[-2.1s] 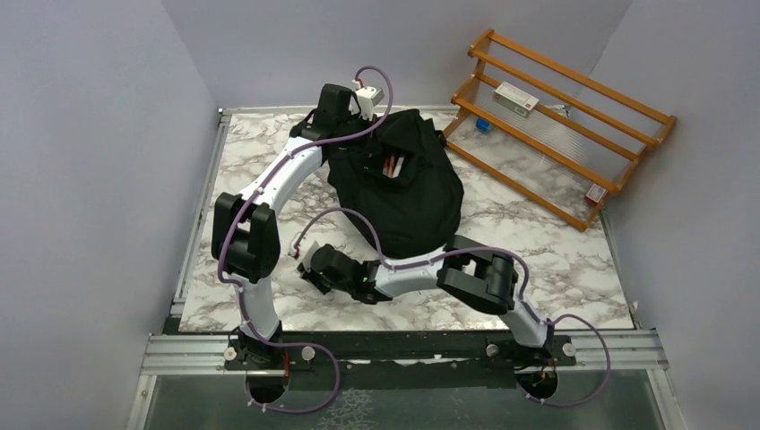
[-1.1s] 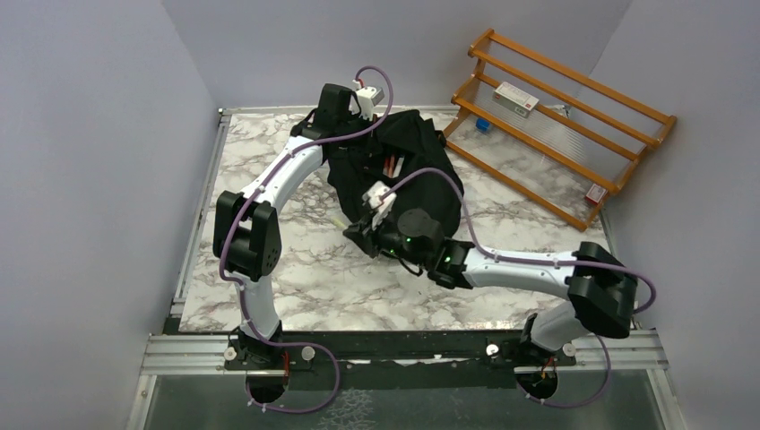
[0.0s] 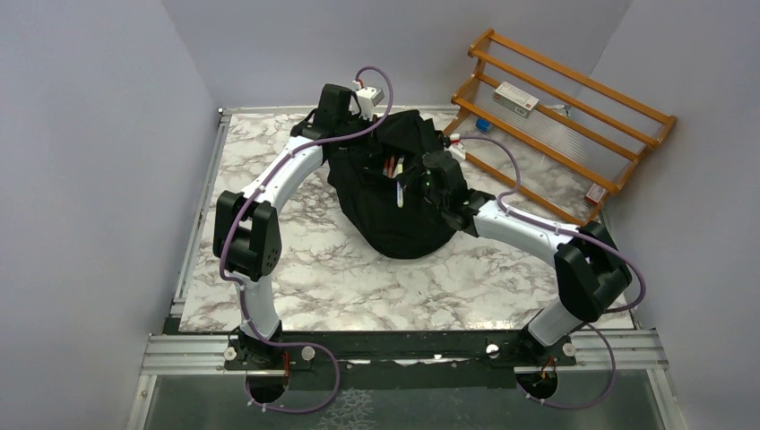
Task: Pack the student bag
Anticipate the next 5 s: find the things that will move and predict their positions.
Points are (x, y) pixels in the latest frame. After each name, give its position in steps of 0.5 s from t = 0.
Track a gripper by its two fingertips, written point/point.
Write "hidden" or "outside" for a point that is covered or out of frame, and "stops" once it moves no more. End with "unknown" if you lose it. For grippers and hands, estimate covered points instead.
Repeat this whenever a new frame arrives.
black backpack: (395, 184) (395, 184) (395, 184) (395, 184) (395, 184) (396, 185) (397, 185) (397, 185) (397, 175) (386, 160) (355, 165)
white pen with pale yellow cap: (399, 185) (401, 172) (396, 169) (395, 170) (399, 171) (402, 171) (403, 171) (403, 171) (404, 160) (406, 148) (337, 147)
robot's left gripper: (382, 150)/(382, 150) (382, 154)/(382, 154) (387, 157)/(387, 157) (389, 156)/(389, 156) (390, 155)/(390, 155) (390, 156)/(390, 156) (389, 156)/(389, 156) (390, 156)/(390, 156) (389, 152)/(389, 152) (369, 111)/(369, 111) (335, 113)/(335, 113)
robot's right gripper: (400, 176)/(402, 177) (403, 164)/(404, 165) (399, 154)/(400, 156) (398, 150)/(399, 151) (399, 147)/(404, 154) (418, 157)/(431, 162) (469, 181)/(487, 193) (447, 200)/(458, 209) (447, 182)/(447, 182) (415, 109)/(415, 109) (393, 128)/(393, 128)

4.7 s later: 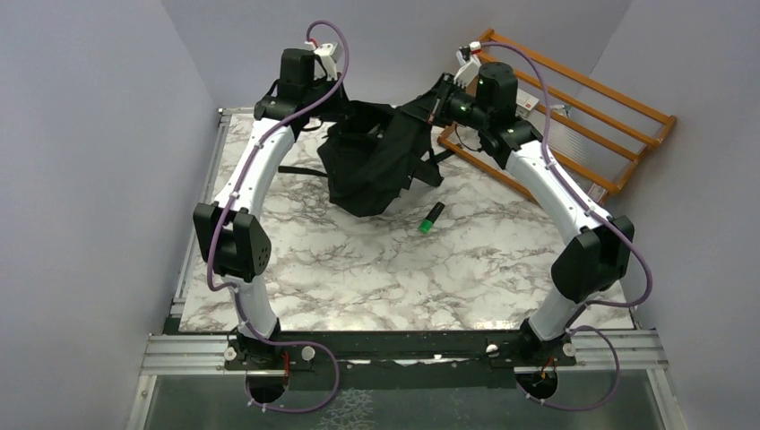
black backpack: (375, 154) (342, 172) (350, 186) (351, 187) (351, 188) (352, 188) (352, 188) (353, 188) (379, 196) (385, 198) (385, 198)
white pen with pale yellow cap: hidden (337, 147) (350, 166) (350, 166) (350, 166) (350, 166) (352, 168) (354, 170) (383, 179) stops
black highlighter with green cap: (432, 216) (432, 216) (432, 216) (432, 216) (432, 216) (437, 219) (444, 211) (442, 188) (431, 182) (413, 191) (398, 195)
robot's left gripper: (355, 110)/(355, 110) (327, 128)/(327, 128) (335, 153)/(335, 153) (338, 152)/(338, 152) (339, 152)/(339, 152) (339, 153)/(339, 153) (340, 153)/(340, 153) (344, 158)/(344, 158) (381, 167)/(381, 167) (372, 189)/(372, 189) (370, 188)/(370, 188)
robot's right gripper: (402, 109)/(403, 109) (390, 142)/(390, 142) (406, 163)/(417, 164) (440, 188)/(457, 193) (432, 208)/(451, 213) (433, 213)/(449, 216) (438, 216)/(446, 217) (439, 176)/(447, 176) (422, 167)/(430, 168) (405, 176)/(412, 176) (388, 191)/(394, 192)

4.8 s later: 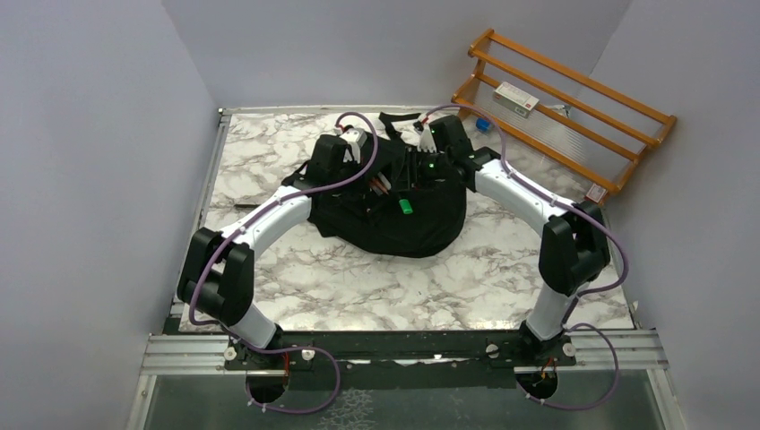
white pen with pale yellow cap: (385, 183) (387, 184) (388, 185) (387, 185) (386, 184) (386, 182) (388, 183) (390, 183) (394, 184) hidden (401, 184)
black highlighter with green cap: (401, 198) (393, 190) (384, 183) (382, 184) (380, 187) (379, 190) (380, 192) (381, 192) hidden hidden hidden
robot's left gripper: (369, 189)/(369, 189) (371, 186)/(371, 186) (372, 183)/(372, 183) (372, 183)/(372, 183) (373, 183)/(373, 183) (380, 184)/(380, 184) (382, 186)/(382, 186) (384, 189)/(384, 189) (389, 192)/(389, 192) (392, 193)/(401, 195) (396, 193)/(407, 195)
robot's right gripper: (393, 189)/(399, 190) (380, 184)/(385, 185) (370, 172)/(376, 175) (368, 167)/(375, 172) (378, 170)/(388, 173) (403, 177)/(416, 177) (394, 190)/(406, 191) (397, 191)/(397, 191) (406, 188)/(406, 188) (410, 187)/(410, 187) (414, 188)/(414, 188)

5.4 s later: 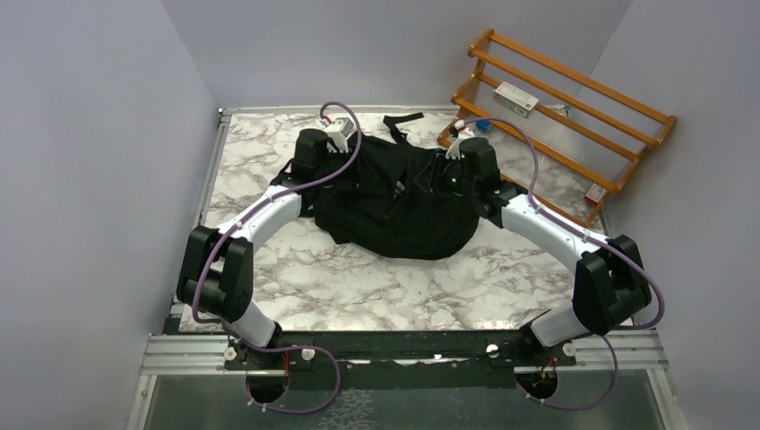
robot's left gripper: (366, 175)/(378, 177) (356, 197)/(368, 198) (340, 208)/(353, 208) (339, 212)/(351, 211) (339, 212)/(351, 211) (339, 213)/(352, 211) (338, 212)/(351, 211) (341, 204)/(361, 206) (366, 209)/(384, 221) (374, 208)/(391, 220) (381, 207)/(388, 211)
robot's right gripper: (416, 179)/(421, 180) (404, 171)/(409, 170) (384, 196)/(390, 193) (381, 231)/(392, 226) (381, 236)/(390, 232) (385, 234)/(385, 234) (382, 217)/(382, 217) (381, 204)/(381, 204) (382, 196)/(382, 196) (383, 192)/(383, 192) (383, 190)/(383, 190)

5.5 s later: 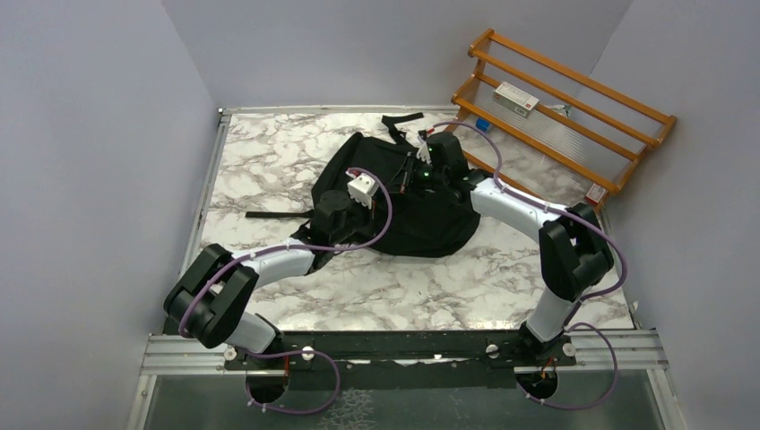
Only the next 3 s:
robot's left gripper: (387, 212)/(387, 212) (386, 221)/(386, 221) (385, 222)/(385, 222) (382, 227)/(382, 227) (371, 216)/(389, 225) (302, 157)/(334, 155) (262, 174)/(297, 166)
robot's right gripper: (385, 189)/(385, 189) (390, 185)/(390, 185) (403, 165)/(403, 165) (409, 157)/(409, 157) (415, 137)/(423, 139) (444, 136)/(466, 134) (490, 169)/(526, 174)

